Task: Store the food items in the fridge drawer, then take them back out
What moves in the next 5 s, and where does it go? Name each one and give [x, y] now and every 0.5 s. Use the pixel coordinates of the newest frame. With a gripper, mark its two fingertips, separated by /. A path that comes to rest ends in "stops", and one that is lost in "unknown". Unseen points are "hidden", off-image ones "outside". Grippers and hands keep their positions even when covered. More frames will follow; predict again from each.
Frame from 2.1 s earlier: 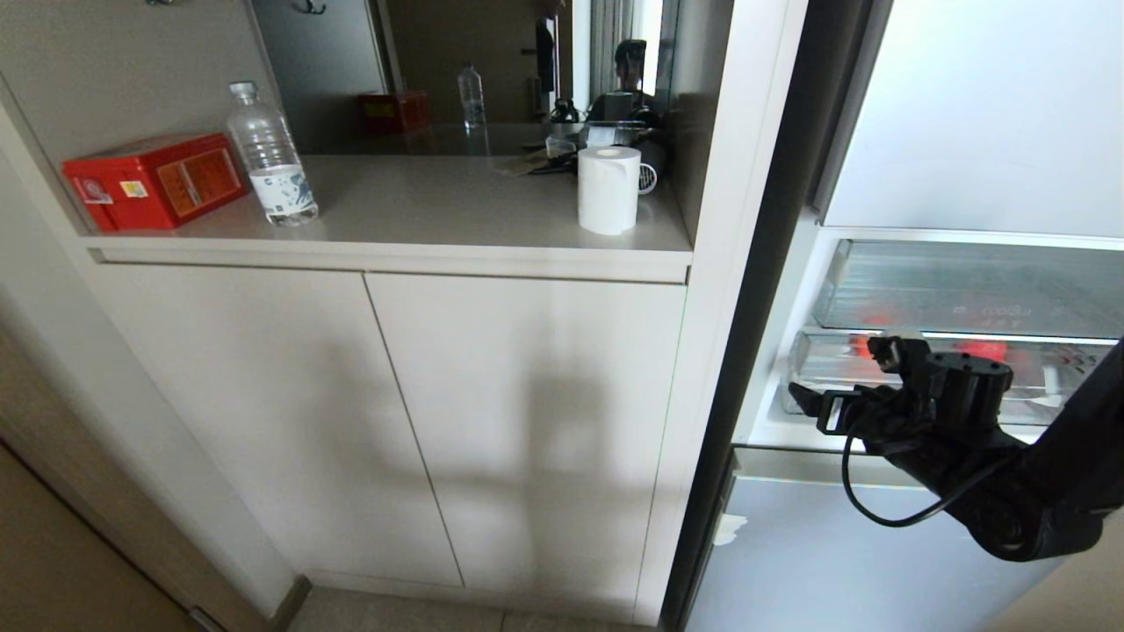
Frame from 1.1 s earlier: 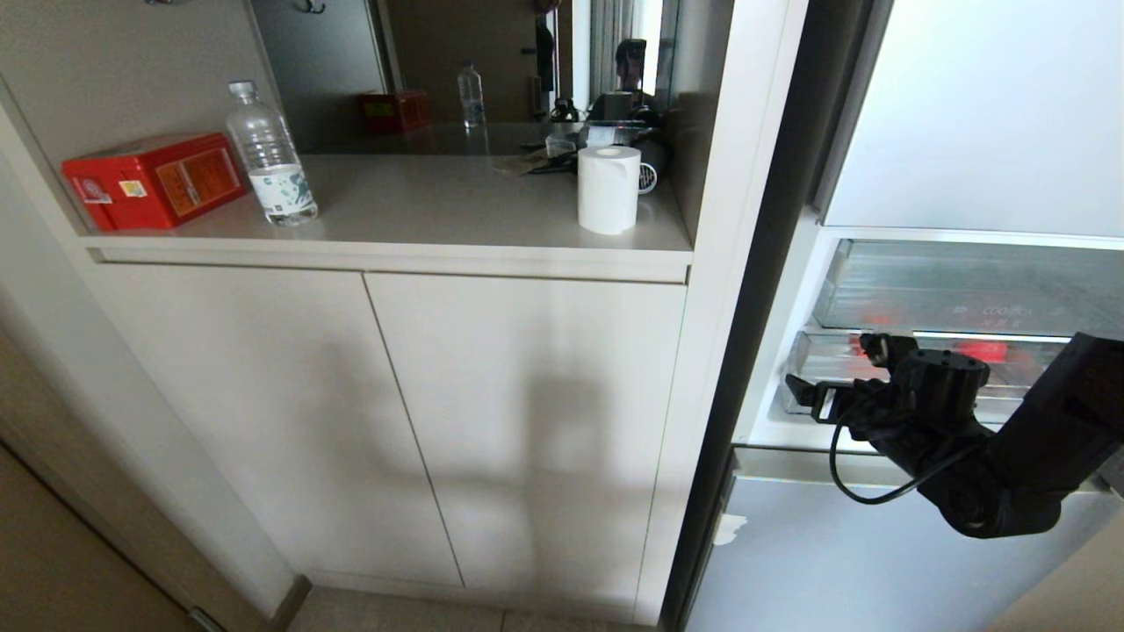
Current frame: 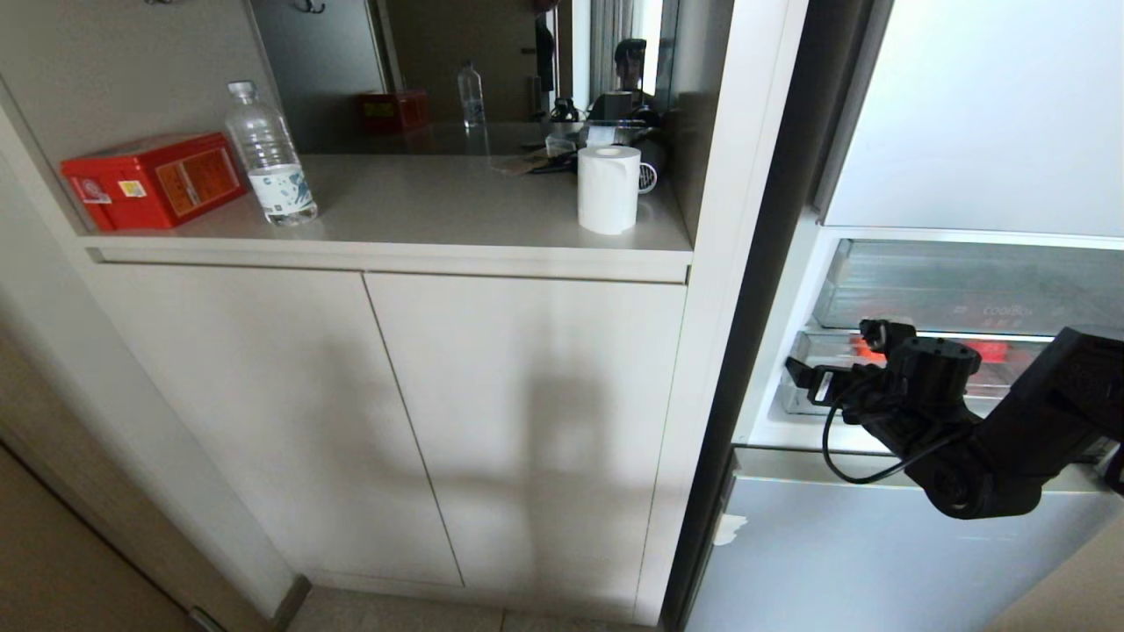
clear plastic fridge drawer: [948, 374] [948, 374] [948, 374] [948, 374] [948, 374] [948, 374] [951, 377] [959, 385] [968, 395] stops
small orange pumpkin: [873, 348] [873, 348] [873, 348] [873, 348] [873, 348] [873, 348] [881, 352] [894, 363] [908, 377] stops
red pomegranate: [982, 351] [982, 351] [982, 351] [982, 351] [982, 351] [982, 351] [990, 355] [1007, 367] [1027, 382] [1034, 390] [1034, 390]
robot's right gripper: [790, 354]/[857, 361] [794, 351]/[863, 359] [795, 346]/[863, 354] [788, 357]/[856, 363] [788, 356]/[849, 362] [793, 358]/[797, 358] [791, 365]/[793, 365] [811, 391]/[813, 391] [832, 431]/[835, 431] [827, 447]/[865, 451] [873, 414]/[945, 425]

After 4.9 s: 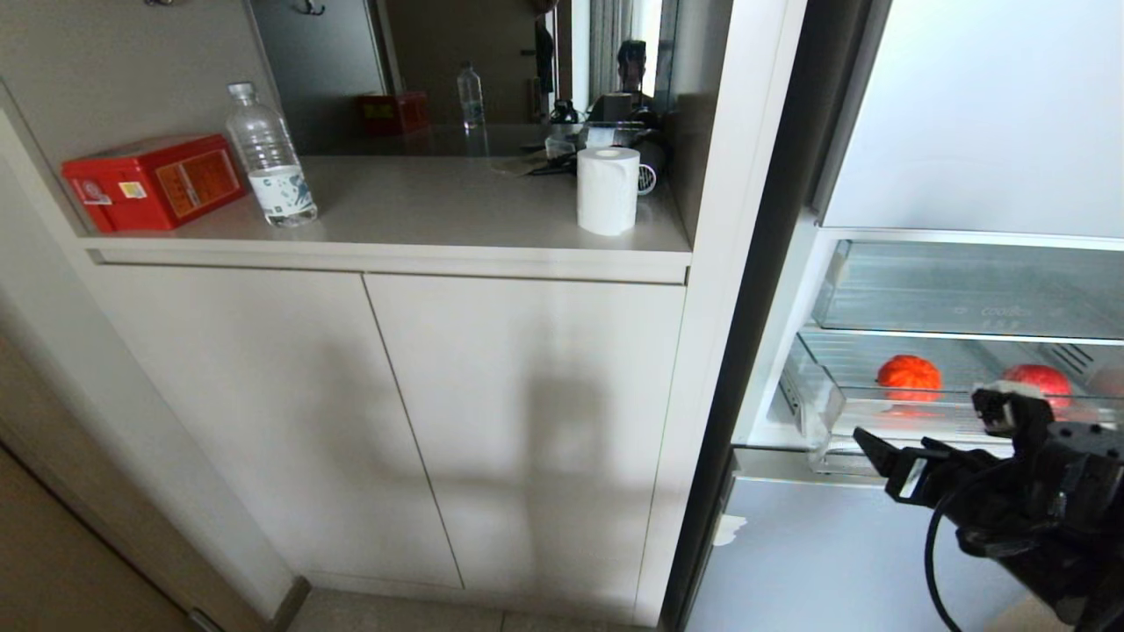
clear plastic fridge drawer: [971, 399] [971, 399] [971, 399] [971, 399] [976, 405] [985, 418] [1001, 449] [1006, 458] stops
small orange pumpkin: [910, 379] [910, 379] [910, 379] [910, 379] [916, 387] [930, 404] [959, 443] [969, 455] stops
red pomegranate: [1034, 390] [1034, 390] [1034, 390] [1034, 390] [1043, 400] [1064, 419] [1099, 460] [1113, 475] stops
robot's right gripper: [861, 425]/[929, 435] [945, 341]/[1037, 354] [933, 337]/[1022, 345] [909, 350]/[991, 355] [929, 382]/[1016, 387] [958, 401]/[1052, 408] [978, 443]/[1078, 455] [966, 411]/[1062, 421] [945, 410]/[1033, 419] [923, 422]/[1004, 430] [909, 434]/[988, 441]

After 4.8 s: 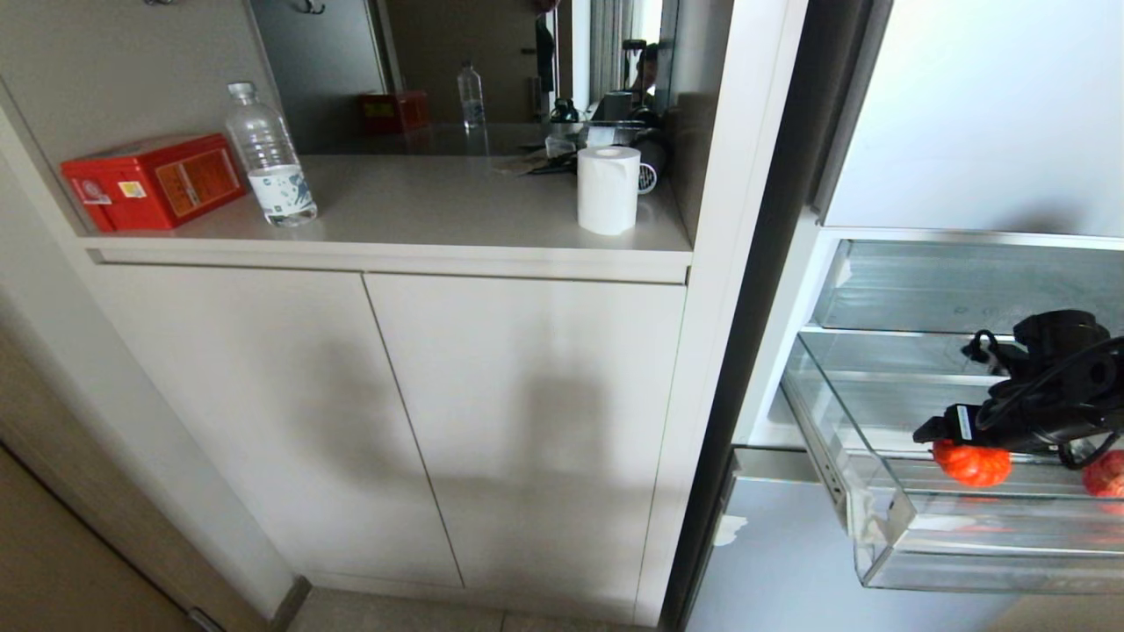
clear plastic fridge drawer: [1006, 458] [1006, 458] [1006, 458] [1006, 458] [1006, 458] [1006, 458] [1006, 458] [1006, 458] [951, 442] [849, 412] [725, 390]
small orange pumpkin: [971, 456] [970, 456] [969, 456] [967, 455] [974, 440] [1015, 399] hidden hidden hidden hidden hidden
red pomegranate: [1113, 478] [1113, 478] [1113, 478] [1113, 478] [1113, 478] [1113, 478] [1113, 478] [1113, 478] [1052, 453] [936, 407] [805, 367]
robot's right gripper: [915, 430]/[995, 438] [907, 436]/[987, 443] [908, 440]/[987, 447] [918, 443]/[979, 449] [922, 429]/[982, 435] [959, 379]/[1027, 385] [1071, 363]/outside outside outside outside outside

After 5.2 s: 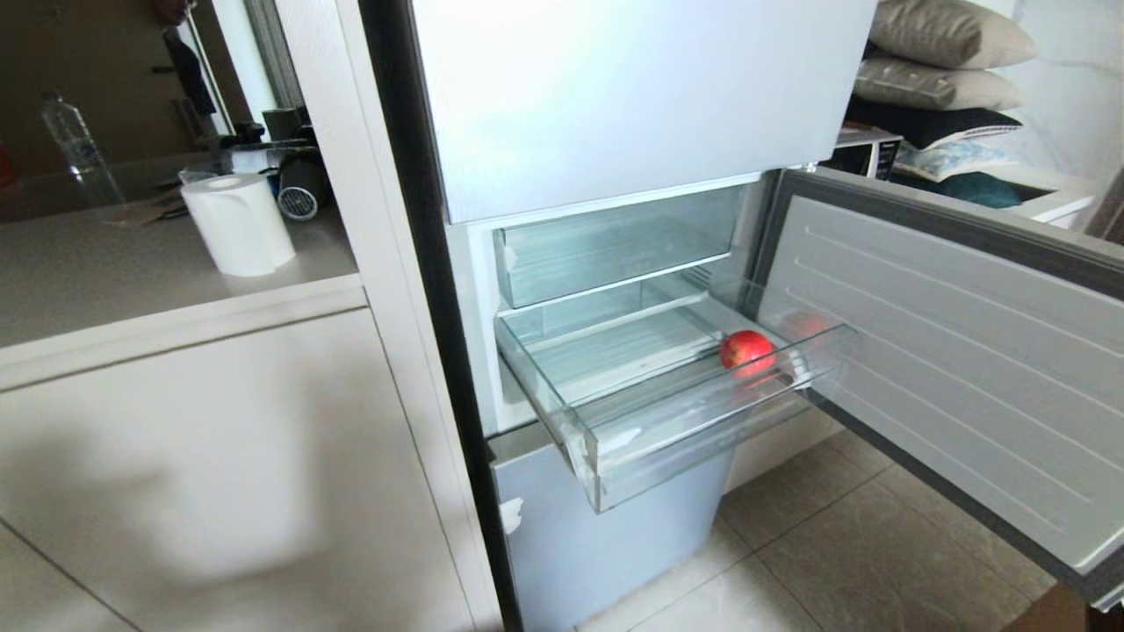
robot's right gripper: outside outside outside outside outside outside outside outside outside [1039, 537]/[1041, 537] [1027, 539]/[1028, 538]

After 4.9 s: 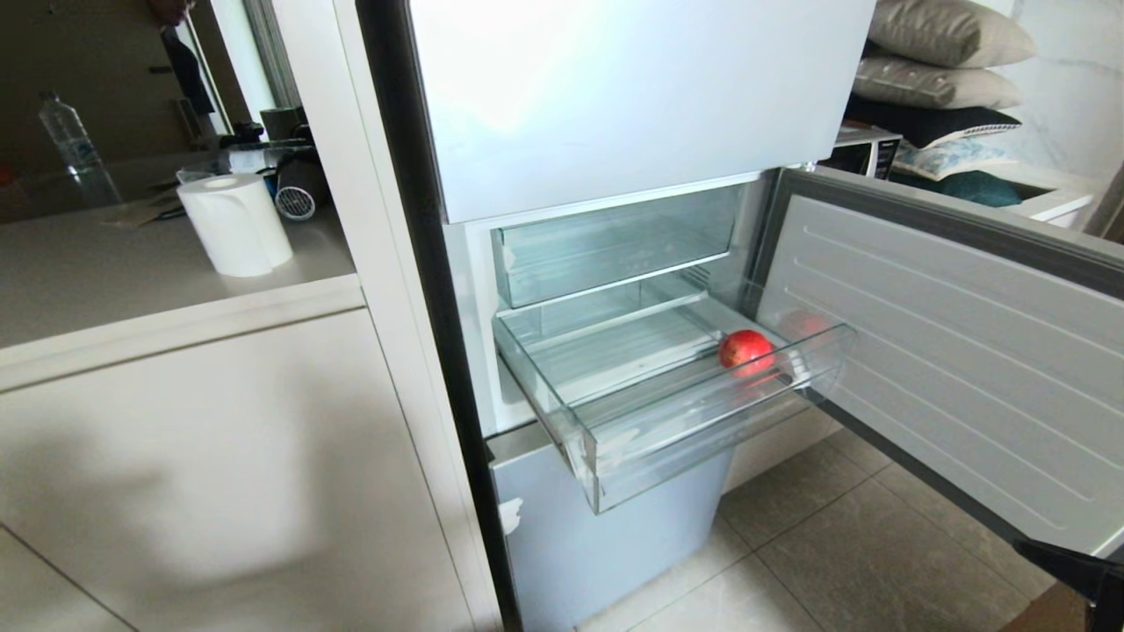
clear plastic fridge drawer: [667, 383] [781, 396] [825, 406] stops
red pomegranate: [748, 353] [862, 380] [910, 393] stops
robot's right gripper: [1027, 538]/[1029, 538] [1036, 528]/[1037, 528] outside [1095, 377]/[1098, 378] [1000, 329]/[1002, 329] [952, 317]/[954, 317] [937, 335]/[939, 335] [908, 349]/[948, 350] [887, 356]/[950, 358] [876, 365]/[948, 367] [871, 372]/[945, 375]

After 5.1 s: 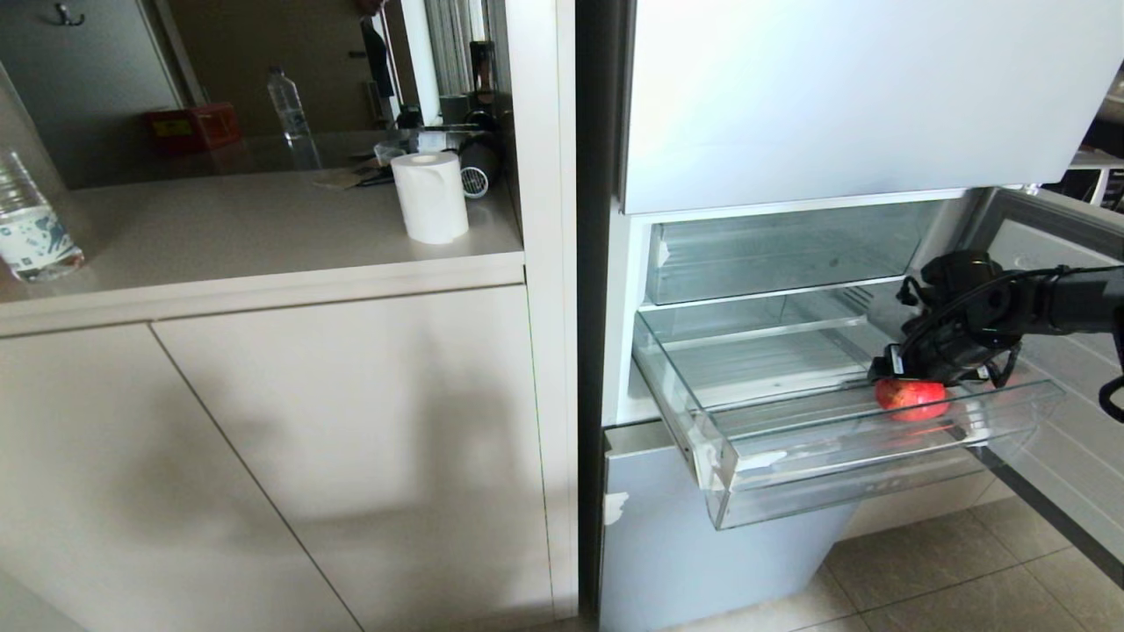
clear plastic fridge drawer: [825, 406] [825, 406] [825, 406] [825, 406] [825, 406] [825, 406] [825, 406] [824, 406] [737, 390] [592, 380] [516, 384]
red pomegranate: [910, 393] [910, 393] [911, 393] [911, 391] [908, 383] [903, 343] [961, 321] [1089, 421] hidden hidden hidden
robot's right gripper: [870, 372]/[945, 375] [868, 377]/[943, 380] [868, 381]/[942, 384] [876, 384]/[936, 386] [878, 371]/[930, 373] [874, 332]/[925, 336] [924, 312]/[987, 318] [1057, 386]/outside outside outside outside

